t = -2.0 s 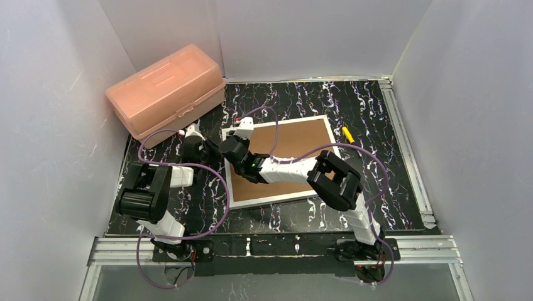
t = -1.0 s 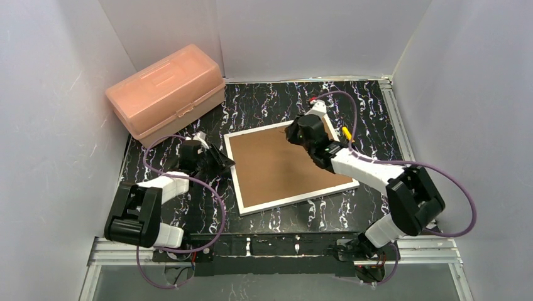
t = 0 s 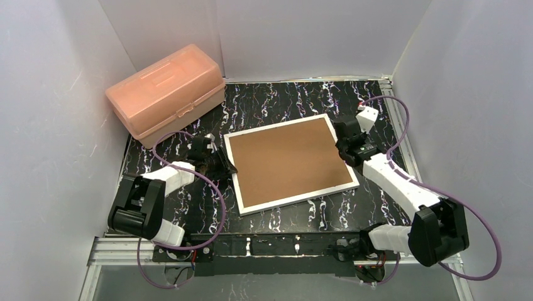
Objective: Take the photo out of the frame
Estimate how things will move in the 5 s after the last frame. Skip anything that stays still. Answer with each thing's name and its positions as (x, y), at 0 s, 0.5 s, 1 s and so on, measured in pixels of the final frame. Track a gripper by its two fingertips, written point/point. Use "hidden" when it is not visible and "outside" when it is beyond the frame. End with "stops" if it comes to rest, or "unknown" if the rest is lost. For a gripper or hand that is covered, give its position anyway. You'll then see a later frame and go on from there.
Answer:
white picture frame: (287, 161) (285, 162) (282, 163) (279, 163) (277, 164) (274, 165) (274, 165) (274, 165) (274, 164) stops
brown backing board: (287, 161) (285, 162) (282, 163) (279, 163) (277, 164) (274, 165) (274, 165) (274, 165) (274, 164) stops
robot's left gripper: (232, 174)/(237, 171) (226, 172)/(228, 170) (221, 173)/(224, 171) (222, 173)/(225, 171) (219, 178)/(221, 176) (219, 171)/(225, 166) (212, 183)/(223, 173) (217, 195)/(226, 185) (219, 196)/(227, 185) (218, 201)/(226, 189) (214, 198)/(222, 184)
robot's right gripper: (346, 139)/(349, 140) (351, 135)/(354, 136) (352, 145)/(357, 146) (336, 138)/(359, 142) (281, 155)/(302, 150) (264, 197)/(276, 175) (271, 205)/(277, 184) (273, 213)/(273, 194) (268, 213)/(266, 200) (263, 210)/(261, 200) (261, 209)/(259, 198)

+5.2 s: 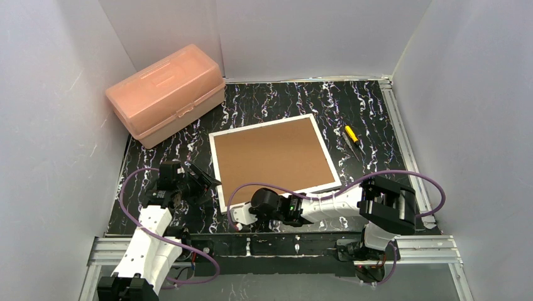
white picture frame: (271, 160) (273, 157) (275, 155) (275, 155) (275, 154) (274, 153) (274, 155) (272, 151) (270, 146) stops
brown backing board: (271, 160) (273, 157) (275, 155) (275, 155) (275, 154) (274, 153) (274, 155) (272, 151) (270, 146) stops
robot's left gripper: (212, 197)/(220, 183) (219, 194)/(227, 180) (215, 198)/(225, 181) (214, 201)/(224, 183) (213, 201)/(223, 184) (218, 202)/(227, 184) (221, 200)/(229, 182) (222, 199)/(229, 181) (225, 194)/(228, 187) (224, 190)/(226, 185) (221, 194)/(227, 177)
robot's right gripper: (259, 204)/(258, 199) (260, 203)/(259, 198) (258, 189)/(258, 189) (257, 201)/(257, 179) (258, 201)/(256, 186) (253, 193)/(253, 192) (255, 194)/(255, 193) (254, 193)/(254, 192) (241, 180)/(241, 180) (242, 185)/(243, 168) (251, 193)/(251, 176)

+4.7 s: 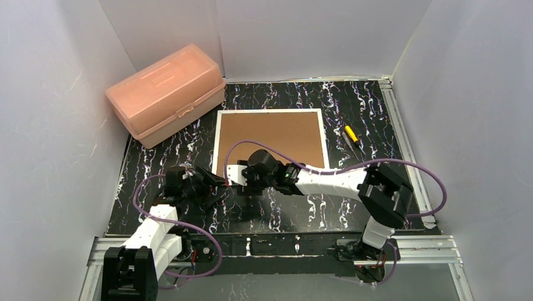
robot's left gripper: (221, 196)/(227, 181) (219, 193)/(224, 176) (220, 185)/(224, 169) (220, 178)/(224, 162) (221, 177)/(224, 161) (223, 171)/(224, 164) (223, 163)/(223, 158) (220, 162)/(221, 158) (218, 166)/(218, 161) (217, 166)/(217, 161) (211, 167)/(213, 153)
robot's right gripper: (245, 188)/(246, 170) (249, 189)/(249, 175) (242, 179)/(242, 173) (239, 174)/(239, 173) (240, 173)/(240, 172) (238, 169)/(238, 168) (234, 166)/(239, 149) (245, 186)/(248, 162) (245, 180)/(248, 158) (252, 175)/(253, 159) (251, 166)/(252, 159)

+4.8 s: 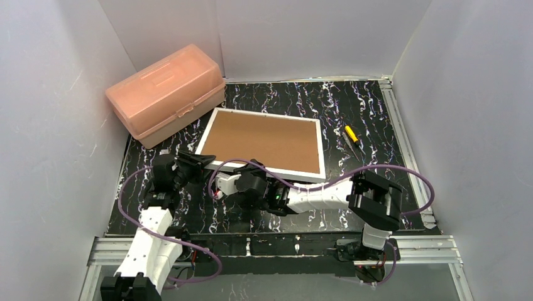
white picture frame: (263, 143) (266, 141) (281, 134) (297, 127) (299, 126) (285, 136) (281, 146) (291, 148) stops
sunset photo with cream border: hidden hidden hidden hidden (298, 125) (282, 135) (281, 145) (291, 147) (291, 150) stops
robot's left gripper: (214, 164)/(214, 157) (199, 159)/(204, 142) (172, 163)/(184, 144) (175, 166)/(187, 147) (186, 167)/(198, 149) (195, 167)/(208, 150) (209, 169)/(222, 155) (223, 173)/(238, 162) (236, 165)/(252, 158) stops
robot's right gripper: (252, 167)/(253, 160) (251, 161)/(252, 153) (249, 142)/(252, 133) (261, 113)/(268, 107) (309, 83)/(315, 85) (306, 107)/(310, 111) (313, 125)/(316, 129) (323, 131)/(327, 134) (326, 133)/(333, 138) (320, 139)/(333, 141) (329, 142)/(332, 143)

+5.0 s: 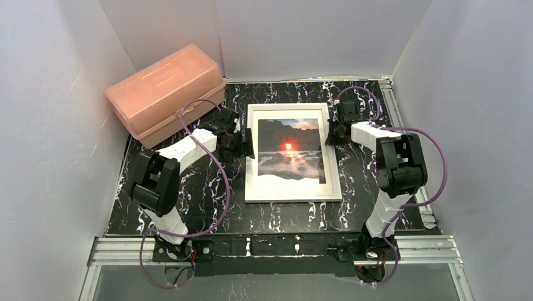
white picture frame: (291, 152) (292, 151) (289, 149) (285, 149) (283, 150) (280, 153) (278, 158) stops
robot's left gripper: (236, 162)/(254, 157) (262, 151)/(279, 149) (296, 152)/(297, 151) (298, 161)/(298, 161) (287, 150)/(289, 150) (263, 164)/(272, 164) (252, 170)/(265, 170) (240, 171)/(257, 169) (240, 171)/(258, 168) (237, 166)/(257, 163) (223, 165)/(241, 158)
robot's right gripper: (329, 143)/(332, 143) (331, 136)/(336, 136) (331, 137)/(336, 137) (322, 125)/(326, 125) (323, 130)/(328, 130) (317, 136)/(322, 137) (319, 140)/(321, 141) (315, 149)/(338, 151) (314, 151)/(335, 155) (312, 161)/(333, 165) (310, 162)/(331, 166)

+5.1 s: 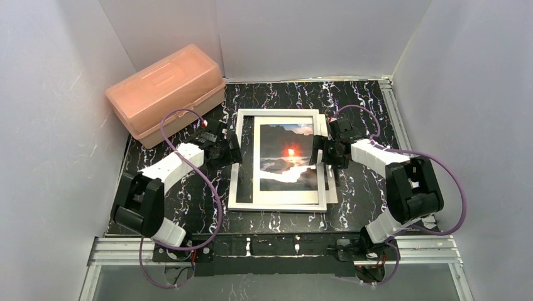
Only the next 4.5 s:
robot's left gripper: (223, 167)/(241, 161) (222, 171)/(238, 164) (227, 174)/(239, 169) (232, 170)/(241, 167) (235, 170)/(239, 169) (235, 171)/(239, 169) (237, 170)/(241, 168) (237, 170)/(241, 168) (234, 169)/(237, 168) (232, 170)/(236, 168)
robot's right gripper: (310, 163)/(331, 167) (313, 164)/(335, 168) (313, 163)/(334, 166) (313, 162)/(334, 166) (315, 164)/(334, 169) (313, 166)/(333, 171) (313, 167)/(332, 171) (305, 169)/(324, 173) stops

